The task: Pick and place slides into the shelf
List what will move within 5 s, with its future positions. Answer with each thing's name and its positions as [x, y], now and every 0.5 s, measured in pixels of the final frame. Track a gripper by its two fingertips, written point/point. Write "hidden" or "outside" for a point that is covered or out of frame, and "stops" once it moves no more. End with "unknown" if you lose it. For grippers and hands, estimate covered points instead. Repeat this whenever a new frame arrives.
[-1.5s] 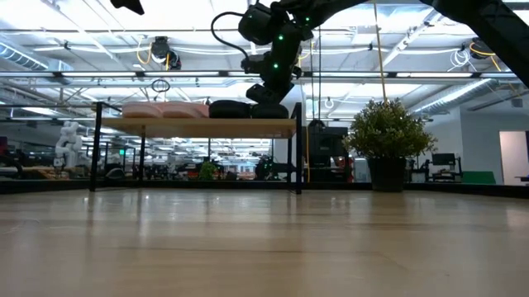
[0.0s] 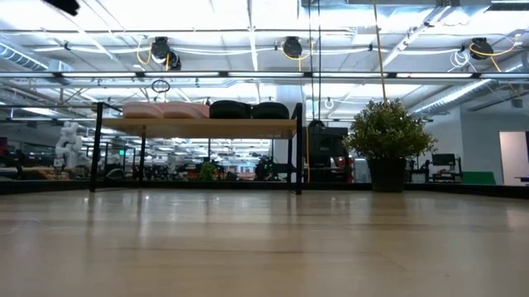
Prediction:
robot's left gripper: [82, 14]/[85, 11] [54, 48]/[40, 29] [65, 62]/[44, 34] [74, 55]/[55, 26] [70, 13]/outside [98, 21]/outside [97, 35]/[58, 3] [101, 55]/[58, 28] [102, 59]/[60, 35] stops
robot's right gripper: outside [358, 10]/[362, 15] [385, 46]/[384, 60] [404, 46]/[401, 63] [430, 21]/[420, 41] [451, 1]/[431, 25] [448, 2]/[430, 25] [446, 9]/[427, 31] [450, 21]/[429, 43] [507, 9]/[466, 36] [514, 14]/[471, 44]

